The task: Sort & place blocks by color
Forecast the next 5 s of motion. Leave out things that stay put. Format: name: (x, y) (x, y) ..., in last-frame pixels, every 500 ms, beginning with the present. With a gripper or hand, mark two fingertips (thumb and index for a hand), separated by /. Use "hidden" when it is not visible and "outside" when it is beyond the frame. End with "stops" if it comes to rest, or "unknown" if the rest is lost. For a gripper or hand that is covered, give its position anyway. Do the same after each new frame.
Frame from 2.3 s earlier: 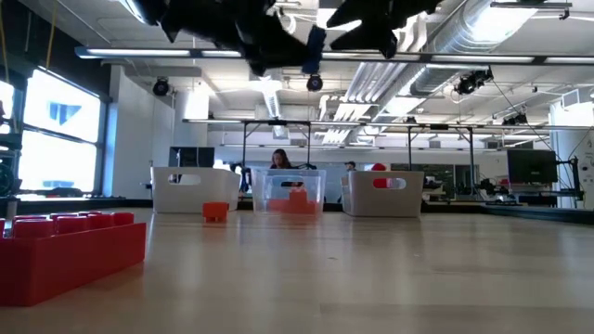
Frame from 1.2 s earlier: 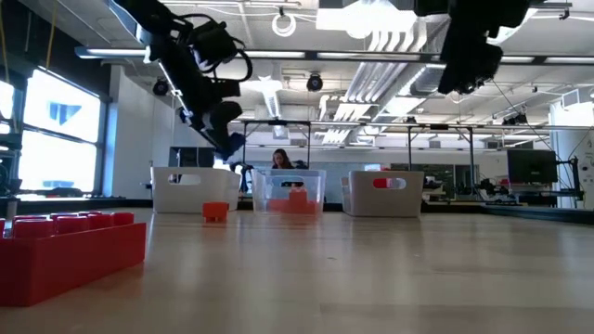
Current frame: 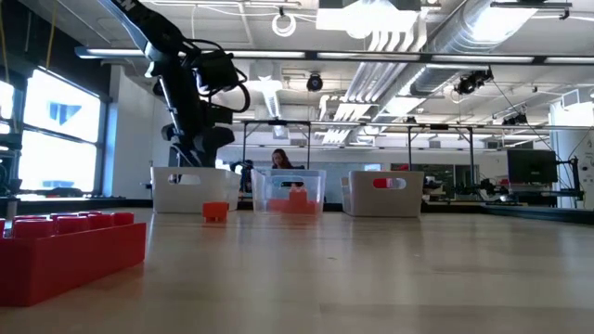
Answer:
orange block: hidden hidden hidden hidden hidden hidden (465, 182) (343, 142) (309, 118) (306, 135) (307, 154)
robot's left gripper: (200, 168)/(210, 173) (207, 163)/(221, 163) (226, 123)/(242, 114) (242, 107)/(256, 92) (243, 104)/(257, 89) (246, 100)/(257, 86) (235, 106)/(240, 98) (228, 107)/(229, 99) (229, 105)/(231, 95) (225, 101)/(230, 85) (221, 94)/(220, 76)
robot's right gripper: outside outside outside outside outside outside (467, 196)/(453, 189) (344, 152)/(345, 149) (304, 123)/(310, 123) (301, 137)/(308, 139) (300, 167)/(307, 167)

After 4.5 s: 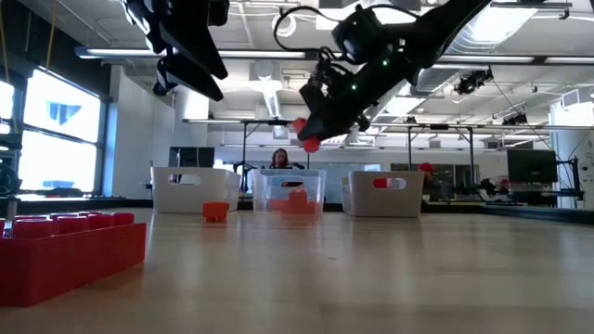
orange block: (306, 135) (307, 154) (303, 185) (299, 201) stops
robot's left gripper: (225, 101)/(230, 85) (221, 94)/(220, 76) (222, 88)/(211, 75) (227, 84)/(208, 80) (244, 71)/(222, 72) (239, 63)/(207, 60) (214, 59)/(162, 59) (197, 79)/(124, 92) (205, 69)/(128, 90) (187, 88)/(107, 107) (176, 185)/(91, 210)
robot's right gripper: (301, 137)/(308, 139) (300, 167)/(307, 167) (300, 166)/(311, 168) (294, 155)/(307, 158) (289, 113)/(301, 120) (274, 81)/(286, 95) (264, 54)/(278, 75) (266, 46)/(280, 69) (269, 51)/(283, 73) (272, 56)/(286, 79) (272, 57)/(287, 81)

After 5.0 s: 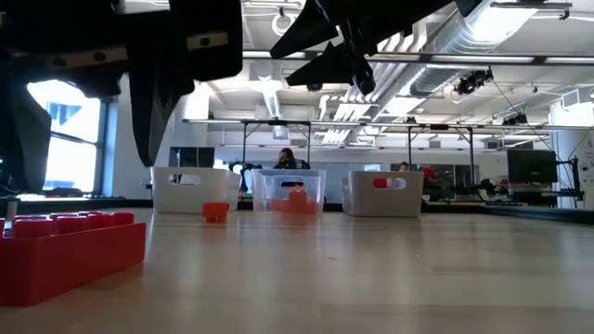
long red block: (65, 257) (65, 257) (65, 257) (65, 257) (62, 257) (58, 257) (52, 257) (99, 250) (192, 231) (292, 184) (351, 125)
robot's left gripper: (176, 185)/(91, 210) (180, 202)/(96, 229) (186, 191)/(100, 220) (182, 217)/(97, 243) (175, 250)/(88, 277) (174, 252)/(82, 276) (164, 256)/(80, 278) (184, 253)/(138, 265) (222, 245)/(190, 253) (306, 185)/(291, 191) (350, 130)/(348, 134)
robot's right gripper: (272, 57)/(287, 81) (272, 57)/(287, 81) (272, 57)/(287, 81) (272, 57)/(287, 81) (272, 57)/(287, 81) (272, 57)/(287, 81) (272, 56)/(287, 81) (275, 59)/(290, 84) (284, 67)/(303, 85) (316, 49)/(335, 58) (323, 37)/(341, 48)

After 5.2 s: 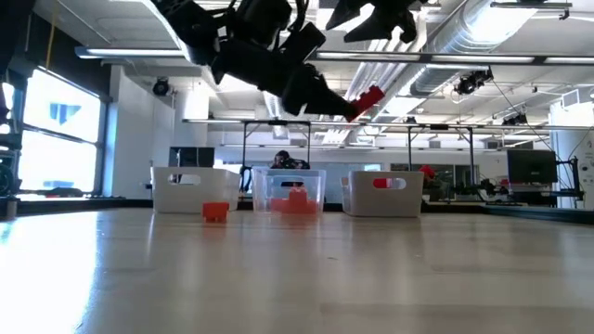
long red block: (365, 103) (362, 98) (367, 122) (369, 142) (368, 148) hidden hidden hidden hidden hidden hidden
human hand: outside outside outside (166, 91)/(330, 65) (151, 113)/(321, 71) outside outside outside outside outside outside
robot's left gripper: (354, 110)/(355, 113) (344, 98)/(348, 100) (359, 123)/(364, 124) (355, 143)/(359, 145) (355, 142)/(363, 147) (331, 130)/(339, 135) (297, 106)/(305, 104) (251, 112)/(264, 110) (244, 114)/(263, 112) (219, 132)/(245, 131) (219, 137)/(247, 136)
robot's right gripper: (326, 29)/(342, 40) (329, 25)/(345, 35) (335, 37)/(351, 44) (335, 37)/(351, 45) (335, 37)/(351, 45) (337, 38)/(353, 45) (340, 35)/(356, 42) (351, 48)/(366, 53) (353, 69)/(365, 74) (354, 74)/(364, 79) (358, 79)/(367, 84)

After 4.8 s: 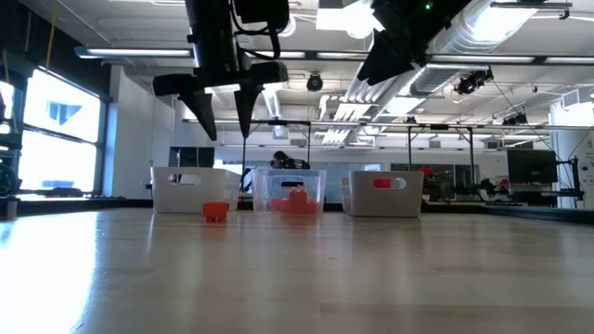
orange block: (215, 212) (215, 212) (215, 212) (215, 212) (222, 212) (231, 209) (254, 174) (285, 159) (299, 157) (279, 196) (275, 205)
robot's left gripper: (218, 139)/(245, 137) (220, 147)/(249, 146) (215, 182)/(245, 184) (210, 187)/(241, 190) (205, 208)/(236, 213) (219, 213)/(235, 218) (243, 180)/(252, 185) (295, 148)/(303, 149) (290, 159)/(298, 158) (280, 163)/(288, 163) (286, 136)/(294, 132)
robot's right gripper: (358, 79)/(367, 84) (359, 80)/(367, 85) (363, 84)/(371, 89) (365, 86)/(372, 91) (368, 89)/(374, 93) (369, 90)/(375, 93) (369, 90)/(371, 89) (369, 90)/(368, 84) (370, 91)/(374, 87) (368, 88)/(376, 90) (376, 96)/(384, 97)

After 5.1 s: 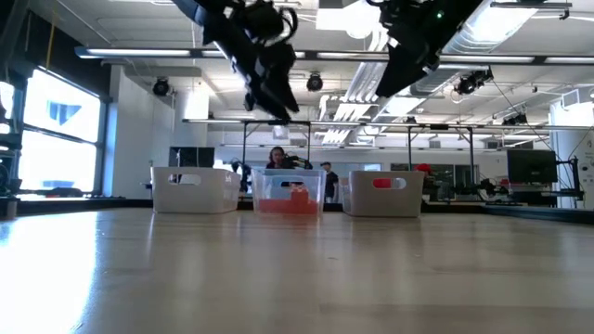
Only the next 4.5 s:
robot's left gripper: (288, 122)/(295, 115) (277, 89)/(280, 76) (234, 57)/(232, 40) (192, 64)/(184, 45) (171, 84)/(160, 64) (164, 85)/(156, 71) (161, 87)/(153, 76) stops
robot's right gripper: (377, 96)/(384, 97) (397, 73)/(402, 77) (415, 81)/(417, 93) (425, 86)/(427, 98) (425, 97)/(426, 109) (438, 106)/(436, 119) (459, 87)/(455, 102) (459, 94)/(456, 110) stops

